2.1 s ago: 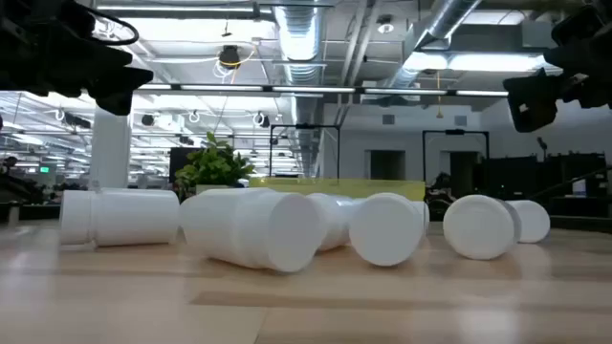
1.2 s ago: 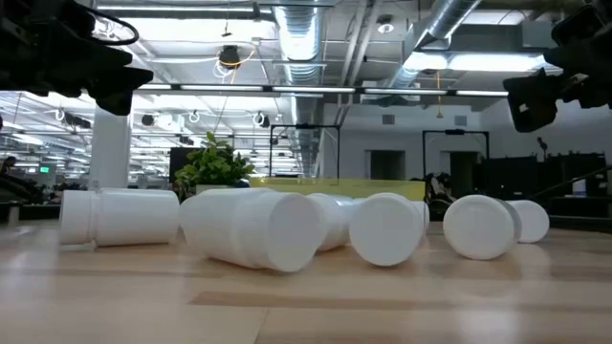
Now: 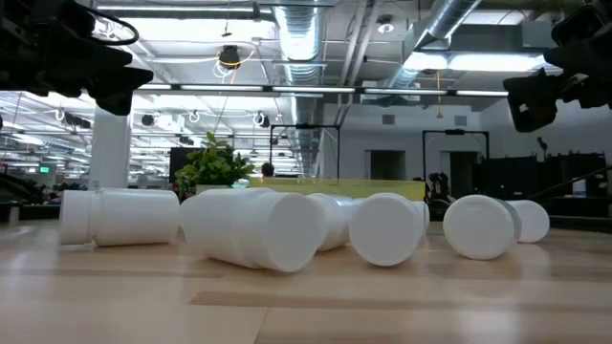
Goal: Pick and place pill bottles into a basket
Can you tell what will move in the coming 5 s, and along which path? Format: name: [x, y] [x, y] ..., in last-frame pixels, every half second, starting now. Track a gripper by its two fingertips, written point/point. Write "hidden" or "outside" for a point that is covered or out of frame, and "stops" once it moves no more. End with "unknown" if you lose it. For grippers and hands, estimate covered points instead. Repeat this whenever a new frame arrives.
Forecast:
robot's right gripper: [542, 63]/[504, 87] [542, 63]/[504, 87] [541, 50]/[503, 76] [516, 20]/[489, 46] [481, 55]/[470, 67] [491, 99]/[483, 114] [520, 127]/[494, 138] [523, 133]/[487, 142] [536, 184]/[495, 180] [532, 206]/[490, 194] [531, 209]/[486, 198]

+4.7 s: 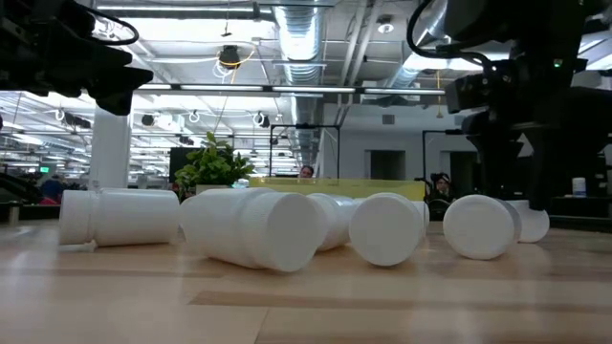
white pill bottle: [515, 221] [515, 221] [517, 221] [513, 211] [491, 172] [455, 132] [399, 133] [385, 178] hidden hidden hidden
white pill bottle: [407, 218] [407, 218] [407, 218] [407, 218] [407, 218] [407, 218] [407, 218] [407, 218] [407, 218] [420, 218] [422, 218]
robot's right gripper: [531, 208]/[487, 196] [534, 215]/[486, 204] [536, 227]/[485, 213] [528, 225]/[486, 214] [522, 208]/[481, 198] [461, 136]/[435, 134] [392, 128]/[381, 124] [390, 183]/[374, 176] [399, 213]/[380, 206] [400, 214]/[379, 205] [405, 184]/[383, 179]

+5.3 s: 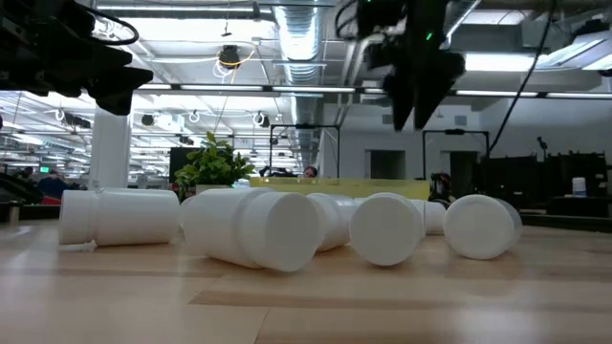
white pill bottle: [424, 218] [416, 218] stops
robot's left gripper: [150, 73]/[132, 58] [150, 73]/[132, 58] [150, 73]/[132, 58] [150, 73]/[132, 58] [150, 73]/[132, 58] [150, 73]/[132, 58] [135, 62]/[108, 45] [112, 48]/[76, 28] stops
robot's right gripper: [417, 127]/[397, 129] [474, 72]/[476, 90] [579, 55]/[585, 83] outside outside outside outside outside outside outside outside

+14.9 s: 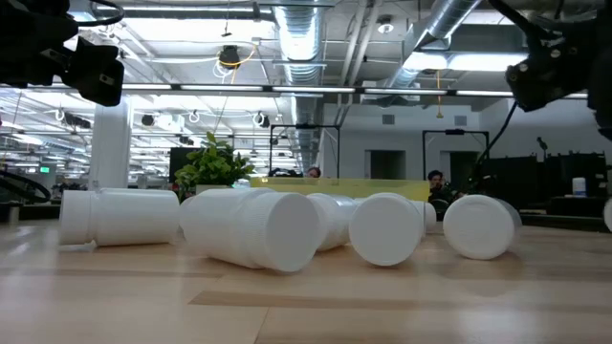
white pill bottle: [610, 216] [518, 127] [445, 136] [372, 144] [364, 169] [372, 183] [374, 188] hidden hidden hidden hidden
robot's right gripper: outside [514, 126]/[520, 138] [396, 115]/[415, 128] [348, 133]/[372, 146] [346, 171]/[372, 177] [356, 180]/[382, 182] [355, 188]/[384, 189] [359, 201]/[386, 201] [354, 203]/[383, 202] [353, 192]/[381, 192] [357, 140]/[393, 143]

